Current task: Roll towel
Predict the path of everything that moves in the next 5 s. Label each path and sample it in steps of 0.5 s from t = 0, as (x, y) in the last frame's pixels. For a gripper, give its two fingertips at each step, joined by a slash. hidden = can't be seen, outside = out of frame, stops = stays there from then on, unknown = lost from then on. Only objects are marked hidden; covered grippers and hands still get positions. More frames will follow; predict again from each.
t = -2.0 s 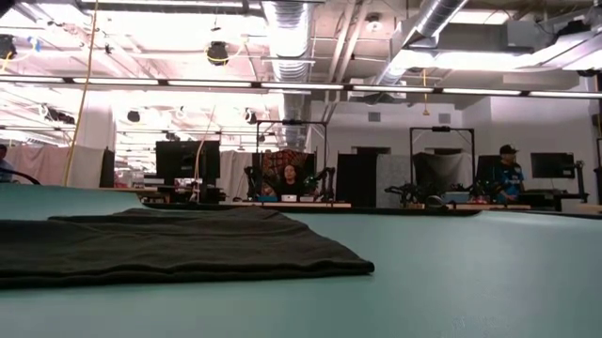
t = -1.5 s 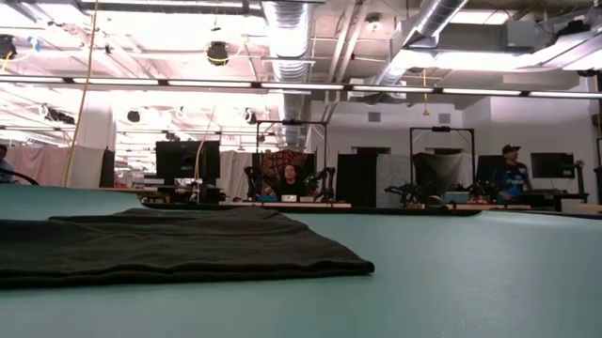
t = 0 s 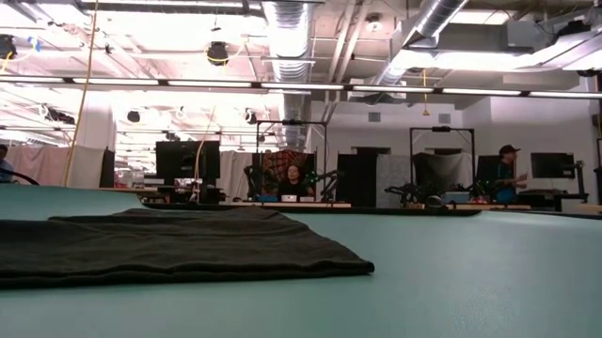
robot's left gripper: outside outside outside outside outside outside outside outside (224, 65)/(225, 63) (204, 63)/(205, 59) (215, 31)/(216, 22)
robot's right gripper: outside outside outside outside outside outside outside outside (261, 17)/(261, 25) (258, 52)/(258, 59) (257, 44)/(255, 51)

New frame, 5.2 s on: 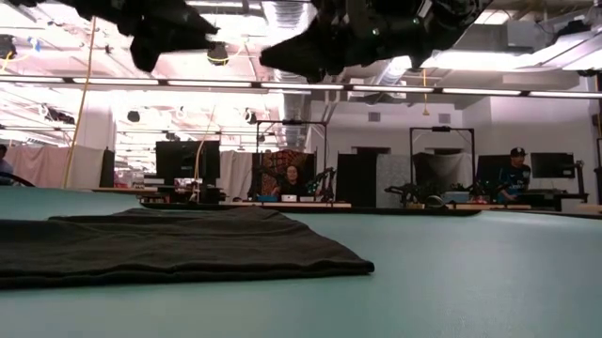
robot's left gripper: (217, 43)/(219, 31) (219, 117)/(224, 111) (176, 154)/(181, 153) (124, 192)/(124, 193) (119, 204)/(117, 205) (103, 216)/(97, 216) (120, 175)/(112, 171) (116, 177)/(109, 175) (106, 201)/(99, 201) (97, 227)/(91, 229) (82, 238)/(76, 241)
robot's right gripper: (259, 53)/(257, 60) (255, 135)/(249, 138) (242, 206)/(238, 202) (257, 228)/(251, 222) (249, 197)/(245, 192) (243, 198)/(238, 192) (253, 210)/(248, 205) (249, 204)/(244, 198) (251, 207)/(247, 201) (244, 247)/(241, 240) (260, 262)/(258, 254)

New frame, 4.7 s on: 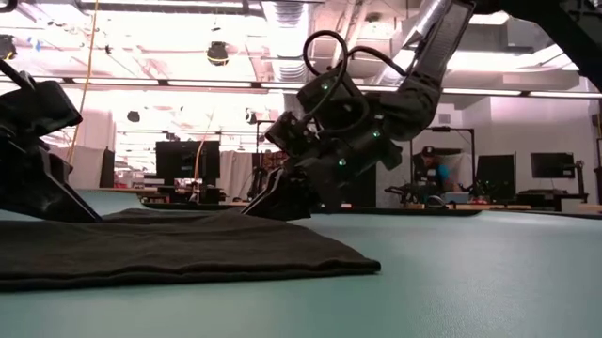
dark towel: (172, 249) (174, 247) (200, 213) (224, 183) (239, 170) (254, 156) (250, 176) (246, 196) (242, 216) stops
robot's left gripper: (91, 229)/(84, 229) (77, 243)/(72, 245) (91, 216)/(91, 216) (174, 126)/(174, 126) (212, 77)/(212, 77) (211, 87)/(211, 87) (242, 72)/(242, 72) (218, 161)/(218, 161) (167, 197)/(163, 199) (198, 137)/(189, 145) (160, 181)/(141, 191)
robot's right gripper: (248, 248)/(246, 241) (264, 265)/(264, 259) (262, 208)/(263, 208) (289, 124)/(289, 123) (296, 100)/(296, 100) (293, 94)/(293, 94) (310, 75)/(310, 75) (297, 162)/(297, 162) (320, 221)/(315, 213) (335, 156)/(328, 150) (335, 181)/(326, 173)

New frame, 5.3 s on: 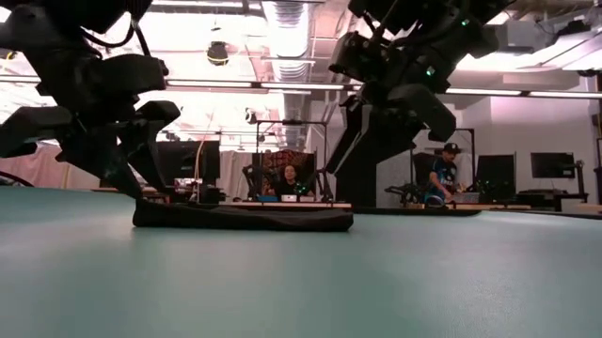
dark towel: (242, 217) (243, 218) (245, 219) (245, 210) (234, 212) (224, 215) (222, 215) (222, 215) (218, 213) stops
robot's left gripper: (162, 188)/(143, 196) (166, 196)/(148, 203) (164, 219)/(148, 227) (185, 179)/(185, 179) (168, 182)/(167, 182) (146, 187)/(146, 187) (142, 189)/(142, 189) stops
robot's right gripper: (334, 179)/(325, 171) (335, 179)/(326, 172) (337, 181)/(328, 174) (349, 184)/(336, 177) (348, 220)/(338, 202) (336, 216)/(327, 199) (336, 215)/(327, 200) (330, 221)/(324, 210) (315, 196)/(314, 194) (279, 189)/(279, 188) (289, 217)/(288, 212)

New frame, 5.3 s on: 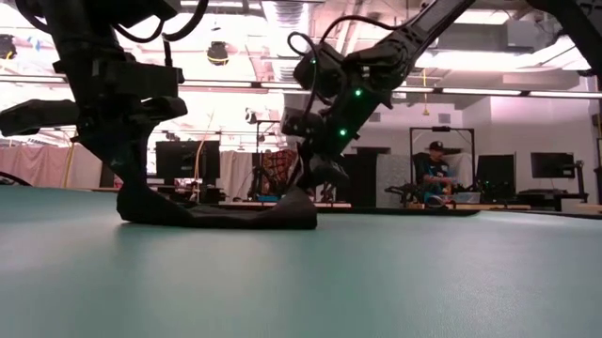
dark towel: (217, 212) (217, 212) (224, 208) (216, 214) (211, 217) (211, 217) (211, 217) (212, 217) (214, 218) (206, 209) (193, 202)
robot's left gripper: (142, 189)/(142, 189) (144, 188)/(144, 188) (167, 161)/(167, 161) (169, 145)/(163, 149) (187, 179)/(187, 182) (190, 191)/(191, 191) (189, 201)/(190, 202) (192, 217)/(192, 217) (193, 209)/(193, 209) (191, 178)/(191, 178) (181, 157)/(181, 157)
robot's right gripper: (289, 195)/(287, 184) (295, 196)/(293, 185) (295, 205)/(292, 193) (296, 208)/(292, 197) (295, 208)/(292, 197) (295, 208)/(290, 198) (294, 208)/(290, 197) (294, 208)/(290, 197) (294, 208)/(290, 197) (295, 208)/(291, 198) (283, 201)/(281, 191)

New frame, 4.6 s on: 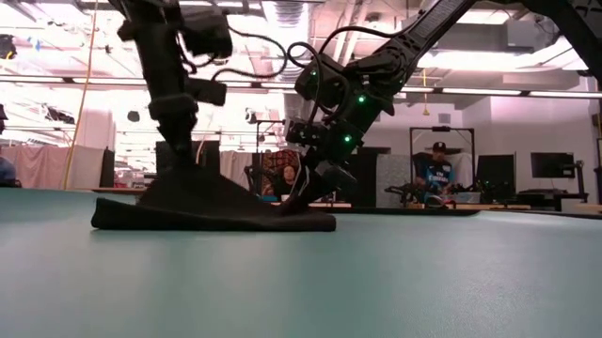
dark towel: (203, 206) (191, 201) (184, 198) (170, 197) (166, 192) (161, 195) (157, 206) (155, 212) stops
robot's left gripper: (191, 167)/(191, 167) (180, 157)/(180, 157) (176, 152)/(176, 152) (157, 145)/(157, 145) (157, 135)/(157, 135) (147, 126)/(147, 126) (105, 166)/(105, 166) (87, 190)/(87, 190) (96, 187)/(96, 187) (103, 185)/(103, 185) (104, 185)/(104, 185)
robot's right gripper: (295, 209)/(291, 198) (279, 198)/(277, 189) (266, 195)/(268, 189) (266, 187)/(271, 183) (259, 167)/(264, 168) (261, 159)/(261, 160) (262, 154)/(262, 154) (241, 168)/(241, 168) (155, 160)/(153, 154) (73, 190)/(83, 176) (61, 222)/(75, 205)

